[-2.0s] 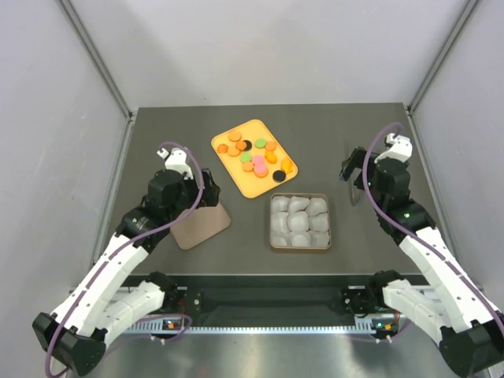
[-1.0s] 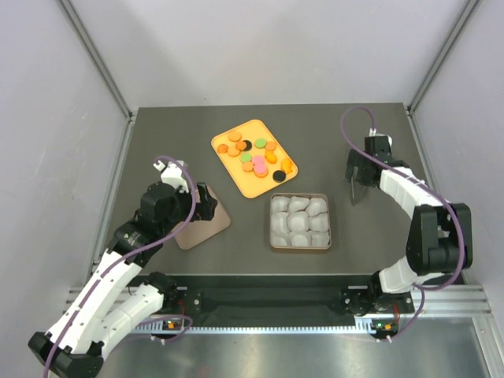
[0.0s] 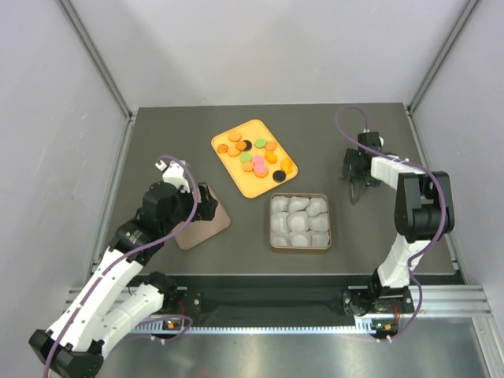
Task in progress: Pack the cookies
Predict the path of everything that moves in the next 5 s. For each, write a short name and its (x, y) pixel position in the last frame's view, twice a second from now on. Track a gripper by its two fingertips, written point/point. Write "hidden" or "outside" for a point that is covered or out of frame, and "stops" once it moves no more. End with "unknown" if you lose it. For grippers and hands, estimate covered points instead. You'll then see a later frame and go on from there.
metal tongs: (355, 176) (356, 166) (327, 147) (282, 153) (273, 162) (270, 170) (271, 173) (269, 175) (269, 175) (270, 177) (271, 179)
robot's right gripper: (346, 179)/(367, 184) (349, 172)/(364, 176) (323, 150)/(337, 150) (280, 160)/(291, 157) (269, 173)/(279, 169) (269, 180)/(278, 177) (269, 184)/(279, 180) stops

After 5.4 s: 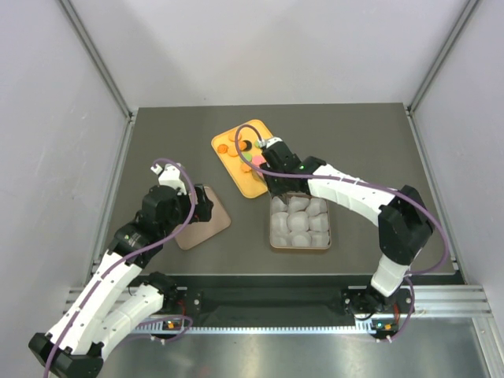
metal tongs: (272, 180) (272, 180) (272, 179) (279, 176) (298, 195) (304, 211) (302, 215) (300, 215) (299, 216) (299, 216) (301, 196)
pink round cookie: (261, 169) (261, 169) (261, 167) (265, 161) (279, 178) (286, 196) (284, 201) (282, 202) (282, 204) (282, 206) (281, 208)
robot's right gripper: (271, 190)/(278, 187) (270, 189)/(278, 186) (271, 188)/(278, 186) (274, 180)/(281, 178) (306, 200)/(313, 198) (310, 224)/(317, 221) (307, 225)/(313, 223) (304, 225)/(311, 223) (303, 226)/(312, 224) (302, 227)/(313, 224) (304, 210)/(316, 206)

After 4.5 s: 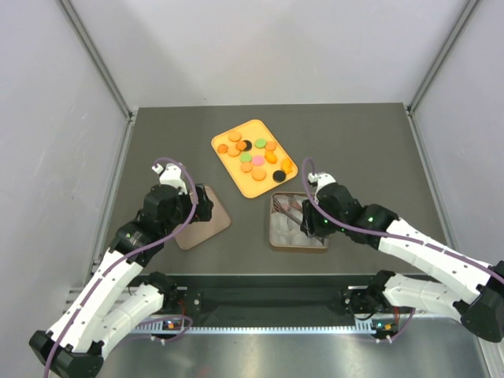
metal tongs: (299, 217) (301, 197) (279, 188) (276, 186) (274, 183) (274, 178) (281, 173) (303, 191) (318, 212) (318, 217) (318, 217)
orange round cookie: (259, 175) (259, 175) (259, 175) (259, 174) (259, 173) (259, 166) (265, 159) (284, 174) (298, 196) (299, 201) (300, 202)
robot's right gripper: (302, 227)/(313, 224) (304, 210)/(316, 206) (278, 197)/(289, 192) (274, 194)/(284, 189) (274, 190)/(283, 186) (275, 188)/(282, 185) (282, 177)/(289, 175) (316, 201)/(324, 199) (322, 223)/(330, 221) stops

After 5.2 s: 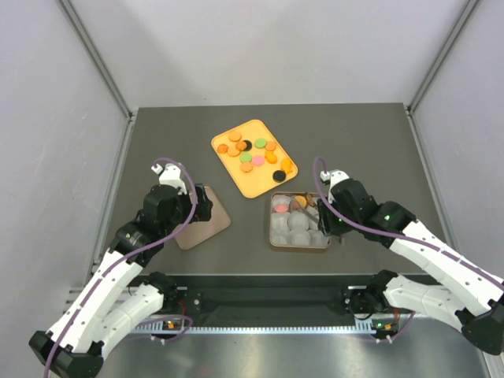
metal tongs: (317, 217) (317, 216) (315, 208) (297, 182) (275, 172) (262, 171) (259, 172) (263, 168) (270, 166) (312, 195) (328, 217)
orange flower-shaped cookie: (247, 167) (247, 167) (247, 167) (247, 167) (247, 167) (247, 167) (247, 167) (250, 161) (256, 154) (295, 177) (315, 199)
robot's right gripper: (321, 225)/(330, 222) (319, 226)/(331, 222) (319, 217)/(328, 214) (300, 190)/(309, 187) (272, 181)/(281, 177) (263, 179)/(273, 176) (259, 182)/(269, 178) (260, 180)/(267, 177) (272, 173)/(279, 170) (316, 206)/(324, 204) (331, 225)/(339, 224)

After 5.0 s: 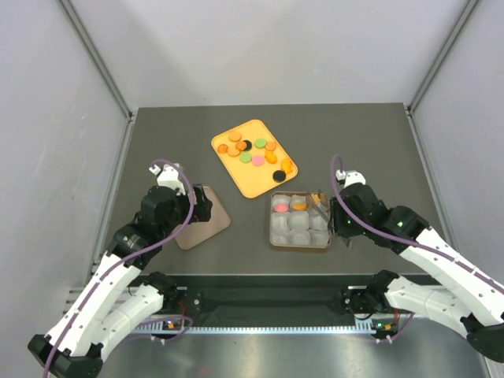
metal tongs: (328, 217) (331, 220) (331, 220) (328, 214) (307, 189) (289, 185) (291, 183) (290, 185) (287, 184) (285, 177) (293, 177)
orange flower-shaped cookie: (315, 198) (319, 202) (317, 205) (316, 208) stops
robot's right gripper: (331, 225)/(339, 224) (333, 227)/(341, 226) (332, 228)/(343, 227) (331, 227)/(342, 226) (303, 195)/(314, 192) (288, 191)/(297, 188) (292, 188)/(302, 186) (291, 190)/(301, 188) (287, 192)/(296, 189) (284, 182)/(291, 180) (292, 174)/(299, 172)

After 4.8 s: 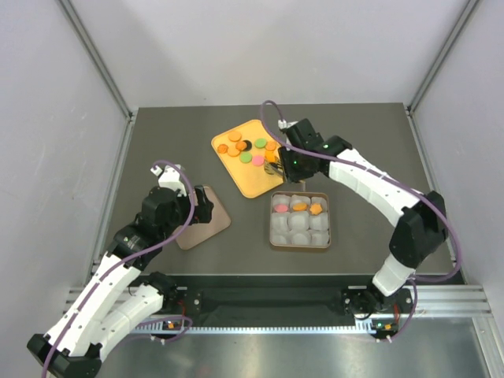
metal tongs: (285, 172) (311, 189) (310, 218) (303, 226) (300, 228) (299, 227) (289, 208) (278, 188) (270, 174) (268, 170) (266, 168)
black round cookie: (275, 166) (293, 173) (291, 204) (286, 213) (283, 216) (280, 224) stops
robot's right gripper: (286, 179)/(294, 177) (313, 194)/(321, 192) (315, 226)/(322, 224) (307, 237)/(314, 235) (304, 238)/(313, 236) (302, 237)/(312, 234) (299, 213)/(310, 210) (278, 185)/(287, 183) (270, 179)/(279, 177) stops

